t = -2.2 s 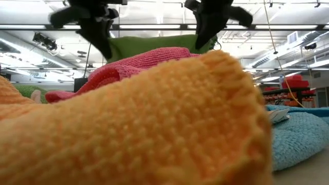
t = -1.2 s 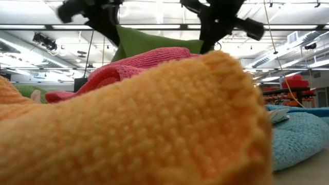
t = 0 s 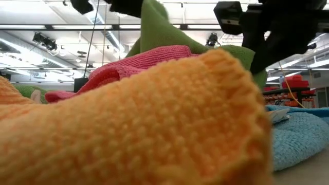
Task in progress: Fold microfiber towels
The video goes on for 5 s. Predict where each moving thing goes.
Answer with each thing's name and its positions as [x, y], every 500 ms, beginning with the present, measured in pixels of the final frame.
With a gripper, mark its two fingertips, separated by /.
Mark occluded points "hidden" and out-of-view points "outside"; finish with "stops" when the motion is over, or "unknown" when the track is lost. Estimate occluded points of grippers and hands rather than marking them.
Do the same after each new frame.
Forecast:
green microfiber towel: [189, 67] [198, 69] [199, 66] [208, 67] [213, 69] [224, 67] [224, 67] [223, 67] [220, 66] [224, 59] [224, 66]
robot's left gripper: [163, 22]/[162, 23] [186, 17]/[185, 19] [206, 25]/[205, 27] [226, 28]/[225, 29] [236, 46]/[236, 48] [233, 31]/[236, 36] [214, 10]/[213, 7] [195, 17]/[191, 13] [187, 16]/[181, 11] [189, 14]/[183, 9] outside
robot's right gripper: [248, 75]/[238, 72] [292, 68]/[255, 64] [300, 67]/[265, 65] [296, 35]/[264, 38] [300, 35]/[266, 38] [298, 38]/[265, 40] [275, 6]/[238, 11] [262, 64]/[231, 54] [250, 50]/[245, 48] outside [247, 48]/[245, 46]

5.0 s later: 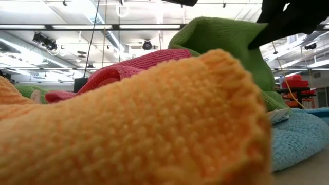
green microfiber towel: [224, 66] [217, 68] [217, 68] [216, 67] [215, 67] [214, 67] [215, 72] [216, 74] [217, 73] [204, 70] [183, 65]
pink microfiber towel: [139, 80] [139, 80] [139, 80] [139, 80] [139, 80] [139, 80] [139, 80] [139, 80] [139, 80] [136, 81] [131, 82]
robot's left gripper: outside [187, 6]/outside [188, 23]/[199, 19] [181, 47]/[189, 49] [162, 40]/[163, 42] [167, 23]/[157, 29] [189, 19]/[177, 32] [191, 27]/[176, 38] [188, 39]/[170, 55] [181, 48]/[171, 57] [164, 54]/[162, 55]
robot's right gripper: [247, 48]/[245, 46] [230, 48]/[229, 46] [230, 44]/[228, 43] [229, 45]/[227, 44] [229, 44]/[228, 43] [224, 40]/[223, 38] [244, 81]/[242, 80] [243, 67]/[241, 67] [247, 72]/[240, 70] [248, 72]/[240, 70] [250, 65]/[240, 62]

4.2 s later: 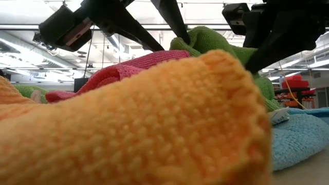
green microfiber towel: [217, 73] [195, 68] [174, 63] [156, 60] [153, 63] [151, 65] [151, 65] [153, 64] [158, 58] [171, 49] [172, 50]
pink microfiber towel: [139, 80] [134, 81] [129, 82] [125, 83] stops
robot's left gripper: [188, 43]/[170, 58] [172, 54]/[169, 57] [143, 65]/[142, 66] [100, 68]/[97, 69] [93, 39]/[73, 41] [150, 26]/[130, 32] [170, 35]/[146, 51] [181, 44]/[167, 56] [176, 47]/[175, 47] [203, 8]/[203, 9] [196, 7]/[196, 8]
robot's right gripper: [247, 72]/[239, 70] [253, 72]/[243, 69] [258, 74]/[243, 71] [240, 64]/[223, 56] [239, 64]/[219, 54] [244, 69]/[221, 54] [253, 67]/[229, 52] [250, 69]/[227, 54] [248, 69]/[225, 55] [222, 32]/[208, 22] [225, 2]/outside

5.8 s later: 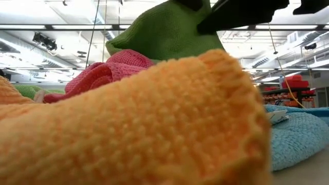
green microfiber towel: [173, 49] [170, 49] [171, 47] [180, 44] [179, 44] [176, 44] [175, 44] [175, 45] [173, 43] [169, 41] [166, 39]
robot's left gripper: [198, 5]/[198, 5] outside outside [160, 9]/[156, 9] [151, 32]/[129, 44] [160, 30]/[144, 46] [170, 22]/[156, 36] [169, 56]/[150, 73] [170, 58]/[156, 71] [169, 63]/[161, 71] [156, 24]/[156, 24]
robot's right gripper: [199, 31]/[195, 31] [193, 36]/[193, 35] [189, 23]/[189, 22] [199, 5]/[199, 4] [195, 11]/[194, 11] [194, 13]/[194, 13] [193, 14]/[193, 13] [193, 14]/[193, 13] [194, 13]/[193, 13] [194, 13]/[193, 13] [200, 23]/[199, 23]

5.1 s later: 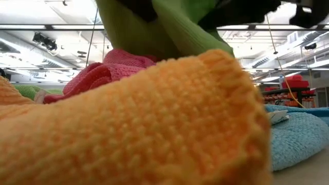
green microfiber towel: [166, 39] [165, 47] [164, 56] [163, 64] [160, 61] [157, 56] [157, 33] [160, 36] [161, 40] [168, 43] [173, 44]
pink microfiber towel: [124, 82] [124, 82] [124, 83] [124, 83] [124, 83] [126, 81] [152, 61] [153, 66] [154, 68] [154, 70] [154, 71]
orange microfiber towel: [147, 131] [147, 131] [147, 131] [147, 131] [147, 131] [147, 131] [157, 129] stops
robot's left gripper: [152, 14]/[151, 14] [139, 21]/[136, 23] outside [204, 41]/[186, 71] [195, 72]/[178, 94] [188, 61]/[187, 62] outside [193, 15]/[195, 13] [198, 11]/[203, 8] [208, 16]/[211, 17] [211, 21]/[215, 28]
robot's right gripper: [198, 30]/[197, 29] [195, 40]/[194, 40] [193, 65]/[192, 65] [193, 70]/[192, 69] [193, 61]/[192, 61] [193, 61]/[193, 60] [191, 43]/[191, 42] [206, 38]/[204, 38] [212, 42]/[210, 42] [219, 57]/[217, 57] [224, 63]/[222, 63]

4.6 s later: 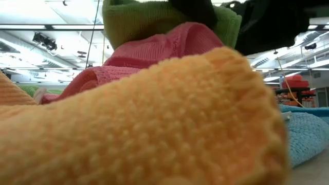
green microfiber towel: [170, 44] [174, 44] [179, 44] [182, 43] [185, 45] [183, 45] [178, 45] [176, 45] [178, 45] [181, 44] [183, 44]
robot's left gripper: [209, 22]/[212, 26] [212, 23]/[217, 29] [222, 23]/[226, 28] [226, 25]/[230, 29] [217, 36]/[218, 41] [215, 37]/[217, 42] [222, 34]/[226, 38] [223, 37]/[226, 40] [226, 38]/[228, 41] [230, 38]/[231, 39] [232, 32]/[232, 32]
robot's right gripper: [219, 65]/[217, 64] [228, 63]/[226, 62] [232, 62]/[230, 61] [236, 58]/[234, 58] [242, 68]/[239, 68] [232, 76]/[230, 75] [221, 69]/[219, 68] [221, 65]/[220, 65] [228, 63]/[226, 62] [234, 58]/[231, 58] [246, 48]/[236, 48]

